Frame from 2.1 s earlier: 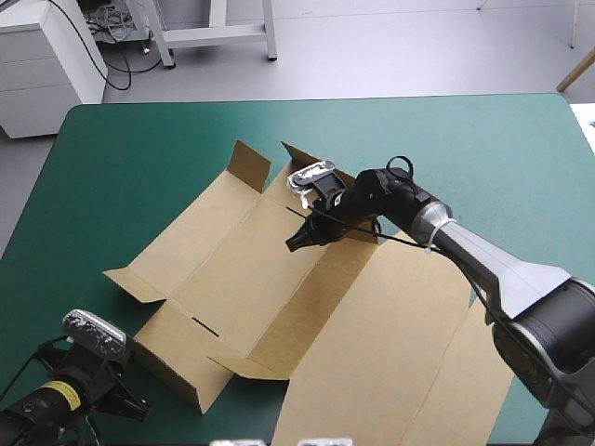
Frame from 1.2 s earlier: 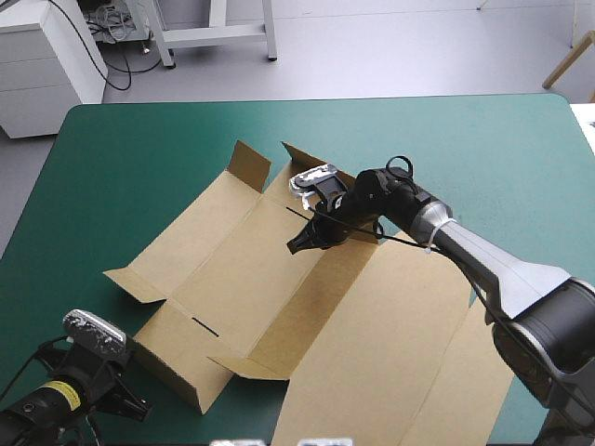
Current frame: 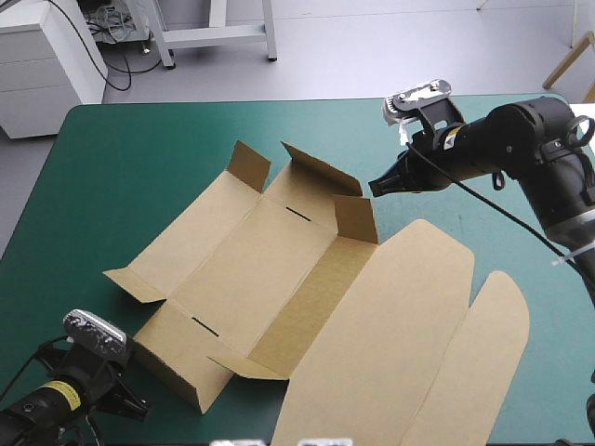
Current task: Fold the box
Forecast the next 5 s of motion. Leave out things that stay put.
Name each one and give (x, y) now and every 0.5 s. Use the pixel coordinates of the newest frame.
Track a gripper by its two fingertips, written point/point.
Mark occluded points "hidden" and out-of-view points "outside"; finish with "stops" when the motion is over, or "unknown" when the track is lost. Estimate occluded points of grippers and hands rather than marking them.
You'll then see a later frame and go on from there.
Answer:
brown cardboard box: (327, 307) (327, 307) (327, 307) (327, 307) (327, 307) (327, 307) (327, 307) (327, 307) (325, 301) (310, 295) (300, 313)
right gripper: (406, 185)/(411, 183) (408, 201)/(413, 198) (402, 200)/(408, 202) (379, 191)/(396, 210) (361, 199)/(379, 213) (348, 210)/(363, 218) (348, 218)/(363, 220) (351, 221)/(357, 218) (354, 216)/(358, 212) (332, 210)/(334, 206) (301, 231)/(301, 227)

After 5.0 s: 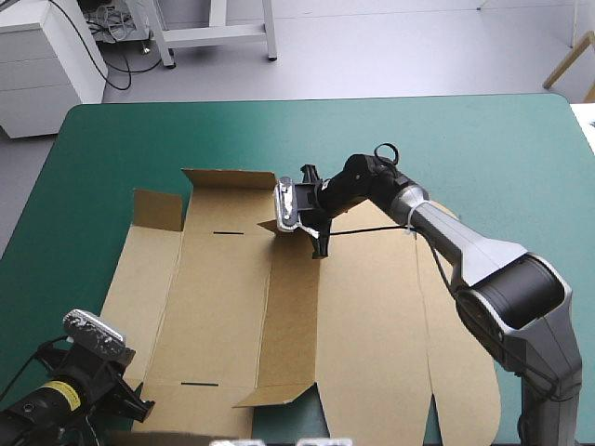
left gripper: (113, 376)/(119, 380) (113, 376)/(119, 380) (113, 376)/(119, 380) (113, 376)/(119, 380) (113, 376)/(119, 380) (113, 376)/(119, 380) (114, 376)/(119, 380) (114, 376)/(120, 380) (114, 376)/(120, 380) (119, 358)/(124, 362) (129, 299)/(135, 301)
right gripper: (299, 233)/(299, 229) (283, 229)/(282, 224) (288, 233)/(287, 228) (335, 195)/(340, 180) (422, 195)/(435, 184) (522, 234)/(539, 231) (515, 302)/(534, 300) (509, 368)/(530, 367) stops

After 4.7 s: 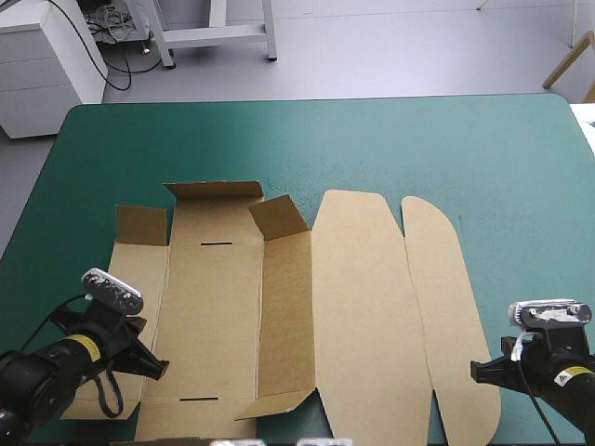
brown cardboard box: (296, 316) (296, 314) (296, 311) (296, 310) (296, 310) (296, 310) (296, 310) (296, 310) (299, 309) (313, 307) (323, 306)
left gripper: (125, 338)/(130, 342) (133, 272)/(138, 274) (45, 242)/(50, 245) (44, 263)/(50, 268) (48, 287)/(55, 294) (77, 307)/(59, 324) (106, 319)/(67, 343) (121, 318)/(89, 341) (137, 321)/(111, 340) (152, 320)/(131, 336) (161, 318)/(142, 332)

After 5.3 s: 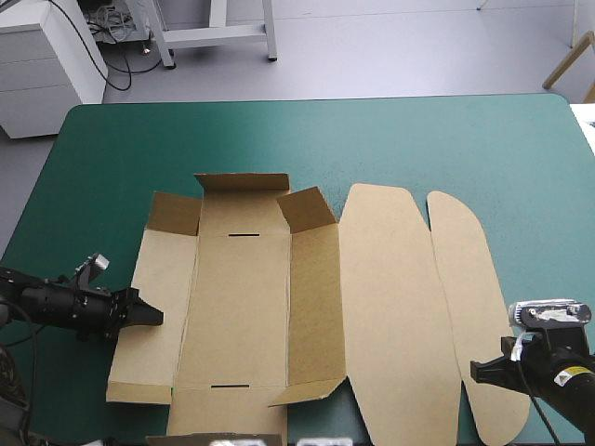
brown cardboard box: (323, 306) (323, 306) (325, 306) (327, 306) (324, 294) (321, 281) (331, 291) (345, 300) (358, 309) (364, 313) (364, 312)
left gripper: (163, 318)/(145, 331) (164, 320)/(154, 328) (166, 322)/(159, 328) (167, 323)/(163, 327) (174, 283)/(170, 286) (203, 219)/(195, 216) (247, 211)/(239, 198) (286, 213)/(283, 200) (321, 216)/(323, 204) (333, 222)/(335, 210) (332, 220)/(334, 208)

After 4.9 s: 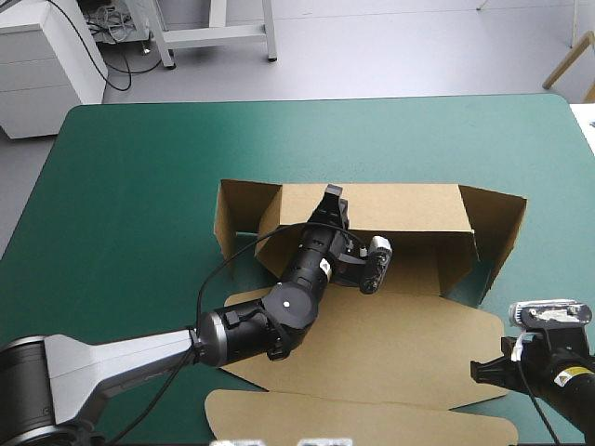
left gripper: (332, 220)/(334, 208) (331, 218)/(333, 206) (331, 216)/(333, 204) (331, 212)/(333, 199) (333, 207)/(335, 195) (330, 206)/(332, 194) (328, 204)/(330, 193) (325, 203)/(327, 191) (328, 205)/(330, 194) stops
right gripper: (509, 367)/(530, 366) (497, 359)/(532, 365) (484, 351)/(533, 363) (485, 333)/(522, 357) (508, 218)/(519, 246) (495, 213)/(508, 239) (482, 208)/(498, 231) (468, 204)/(487, 225) (460, 238)/(477, 260) (450, 260)/(466, 283) (436, 263)/(453, 289)

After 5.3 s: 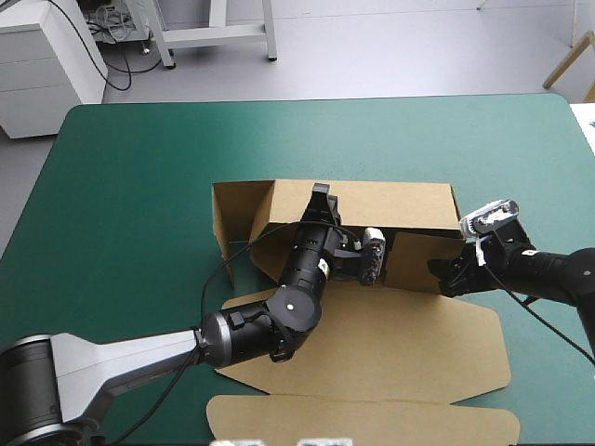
brown cardboard box: (356, 311) (354, 311) (353, 311) (352, 310) (353, 310) (354, 311) (358, 306) (363, 297) (363, 287) (358, 283) (351, 282)
left gripper: (330, 206)/(332, 195) (328, 205)/(330, 194) (325, 204)/(327, 193) (329, 212)/(331, 197) (347, 237)/(348, 211) (365, 261)/(366, 225) (258, 226)/(295, 217) (109, 172)/(190, 201) (68, 195)/(132, 210) (53, 212)/(110, 221) (53, 213)/(111, 220)
right gripper: (429, 265)/(445, 292) (431, 252)/(449, 278) (432, 242)/(450, 264) (431, 239)/(446, 253) (431, 241)/(443, 250) (432, 242)/(441, 247) (429, 217)/(437, 220) (424, 182)/(431, 184) (417, 178)/(424, 178) (418, 168)/(429, 168) (420, 152)/(436, 153)

